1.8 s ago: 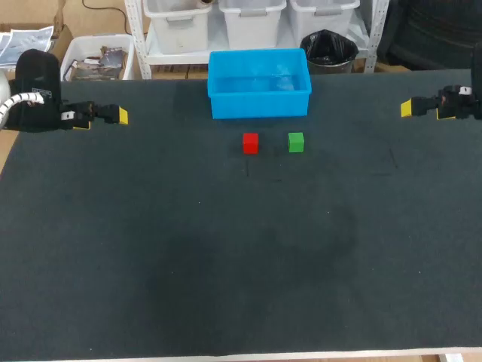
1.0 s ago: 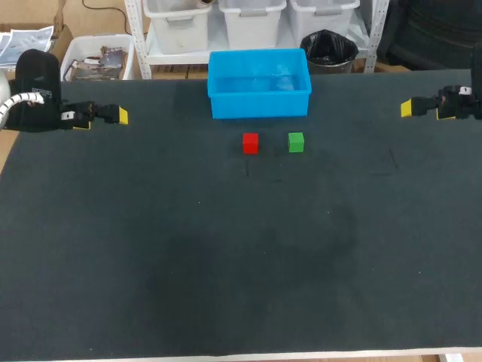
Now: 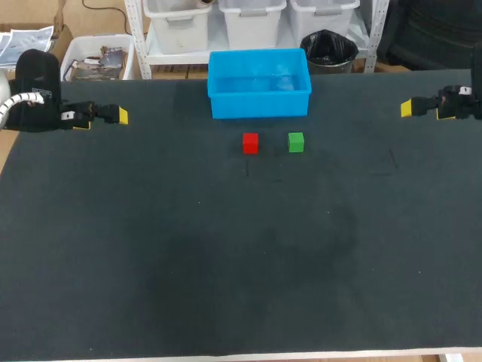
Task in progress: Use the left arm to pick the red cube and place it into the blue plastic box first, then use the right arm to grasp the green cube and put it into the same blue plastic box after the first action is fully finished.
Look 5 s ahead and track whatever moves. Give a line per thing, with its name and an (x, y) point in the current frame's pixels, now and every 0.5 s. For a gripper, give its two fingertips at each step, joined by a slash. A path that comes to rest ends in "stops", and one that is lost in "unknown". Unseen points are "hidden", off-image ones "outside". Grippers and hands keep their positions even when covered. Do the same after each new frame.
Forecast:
robot's left gripper: (87, 124)/(123, 120) (89, 125)/(124, 120) (117, 119)/(155, 113) (158, 111)/(198, 103) (187, 111)/(230, 103) (190, 108)/(236, 104) (190, 108)/(237, 107) (215, 107)/(260, 103) (222, 114)/(265, 109) (224, 130)/(266, 126) (222, 143)/(263, 140)

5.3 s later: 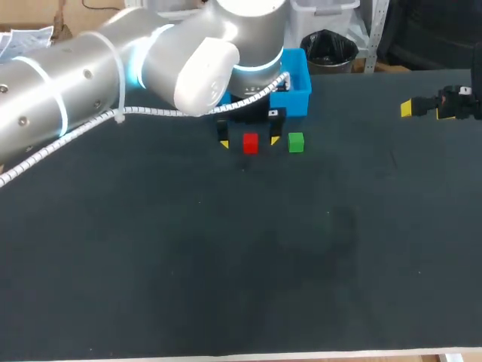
red cube: (251, 143) (251, 143) (251, 143) (251, 143) (251, 143) (251, 143) (250, 143) (246, 128) (242, 92) (240, 67) (236, 57)
robot's left gripper: (226, 145)/(267, 142) (228, 144)/(268, 141) (228, 143)/(268, 139) (227, 143)/(268, 139) (224, 143)/(264, 136) (225, 144)/(265, 141) (234, 145)/(259, 144) (239, 136)/(252, 136) (229, 90)/(244, 90) (231, 69)/(245, 66) (226, 61)/(239, 55)

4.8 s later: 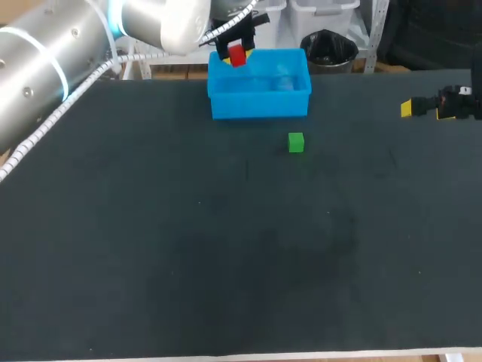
robot's left gripper: (228, 61)/(241, 56) (225, 65)/(237, 58) (226, 70)/(238, 64) (217, 73)/(251, 56) (222, 54)/(260, 41) (209, 60)/(250, 50) (205, 64)/(246, 53) (203, 61)/(244, 54) (186, 65)/(223, 64) (182, 70)/(215, 73) (180, 76)/(208, 84)

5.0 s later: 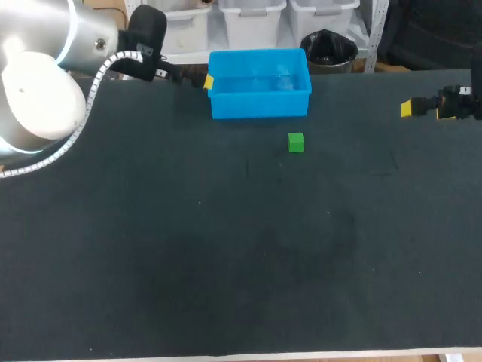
robot's right gripper: (403, 112)/(437, 114) (403, 112)/(437, 114) (403, 112)/(437, 114) (394, 115)/(429, 114) (363, 106)/(401, 99) (333, 100)/(374, 92) (332, 99)/(372, 90) (332, 99)/(372, 90) (330, 104)/(371, 94) (324, 108)/(365, 97) (299, 107)/(340, 95)

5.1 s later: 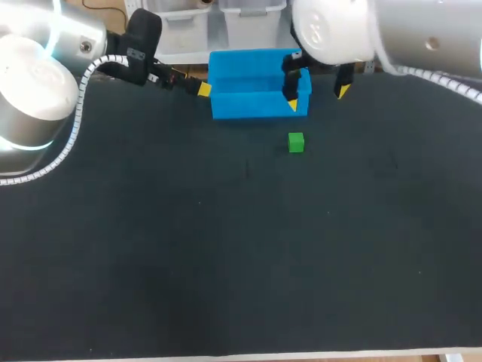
green cube: (296, 143) (296, 143) (296, 143) (296, 143) (296, 143) (296, 143) (296, 143) (296, 143) (297, 143) (303, 135) (306, 103)
robot's right gripper: (295, 108)/(336, 96) (283, 106)/(324, 98) (283, 106)/(324, 97) (281, 112)/(322, 106) (279, 127)/(319, 120) (279, 137)/(318, 130) (282, 148)/(320, 140) (282, 145)/(319, 137) (281, 149)/(315, 142) (294, 144)/(307, 142) (298, 107)/(312, 103)

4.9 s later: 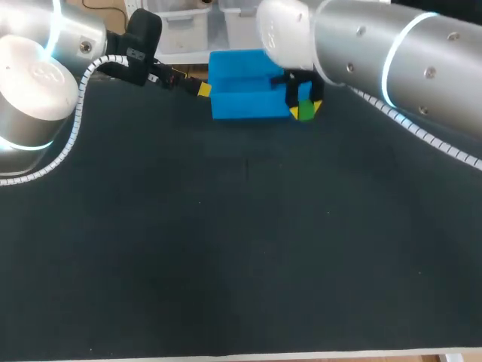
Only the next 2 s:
green cube: (306, 110) (308, 73) (305, 61) (300, 55) (293, 60)
robot's right gripper: (298, 117)/(311, 113) (298, 79)/(311, 76) (294, 62)/(306, 58) (290, 60)/(300, 56) (283, 65)/(292, 60)

